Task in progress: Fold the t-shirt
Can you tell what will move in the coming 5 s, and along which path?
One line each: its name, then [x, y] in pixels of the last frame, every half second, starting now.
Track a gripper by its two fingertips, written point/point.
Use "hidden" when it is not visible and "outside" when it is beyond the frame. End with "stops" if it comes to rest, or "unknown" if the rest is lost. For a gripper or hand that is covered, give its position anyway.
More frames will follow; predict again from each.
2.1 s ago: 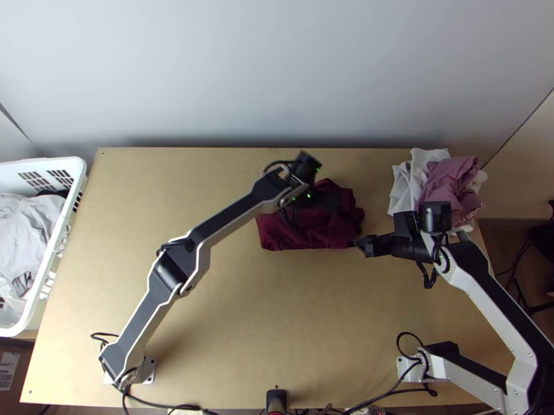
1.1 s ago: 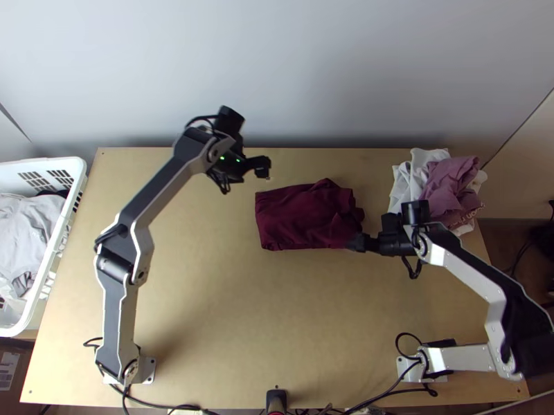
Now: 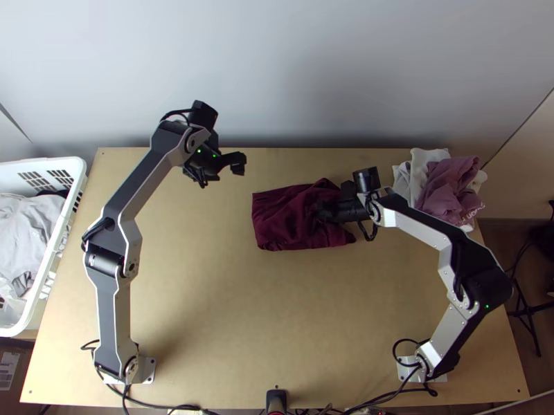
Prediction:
maroon t-shirt: [303, 217] [304, 218] [305, 218] [306, 218] [306, 218] [306, 218] [304, 217] [300, 214] [320, 186] [345, 151] [408, 128]
robot's left gripper: [218, 179]/[244, 174] [207, 184]/[234, 179] [203, 184]/[230, 179] [197, 184]/[224, 179] [194, 184]/[221, 180] [189, 180]/[216, 176] [186, 179]/[213, 174] [181, 181]/[208, 176] [172, 182]/[199, 177] [166, 185]/[193, 179] [164, 189]/[192, 184]
robot's right gripper: [314, 215]/[316, 215] [328, 221]/[329, 221] [321, 226]/[343, 227] [329, 244]/[354, 243] [345, 254]/[369, 254] [331, 243]/[355, 247] [316, 230]/[339, 236] [315, 221]/[317, 222] [321, 189]/[323, 189] [348, 140]/[350, 141] [417, 108]/[420, 109]

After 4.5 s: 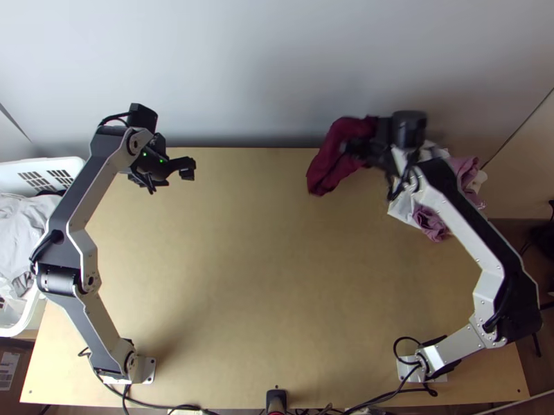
maroon t-shirt: [345, 151] [408, 128] [444, 143] [450, 170] [448, 183] [449, 186] [451, 189] stops
robot's left gripper: [166, 185]/[193, 179] [164, 189]/[192, 184] [167, 198]/[194, 193] [168, 202]/[196, 197] [168, 203]/[196, 198] [164, 203]/[192, 198] [143, 198]/[173, 192] [128, 220]/[159, 216] [120, 231]/[149, 227] [115, 230]/[144, 230] [120, 244]/[150, 247]
robot's right gripper: [348, 140]/[350, 141] [417, 108]/[420, 109] [462, 135]/[465, 136] [471, 180]/[474, 181] [457, 207]/[460, 208] [440, 204]/[470, 211] [435, 228]/[469, 231] [411, 247]/[445, 248] [407, 242]/[439, 241] [409, 241]/[442, 234] [402, 250]/[437, 242]

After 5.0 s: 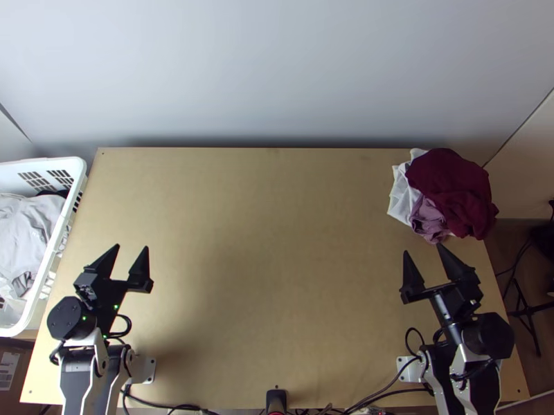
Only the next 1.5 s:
robot's left gripper: [120, 244]/[150, 247] [129, 252]/[158, 257] [129, 257]/[157, 258] [123, 258]/[152, 257]
robot's right gripper: [402, 250]/[437, 242] [399, 263]/[433, 257] [398, 267]/[431, 261] [399, 267]/[433, 262]

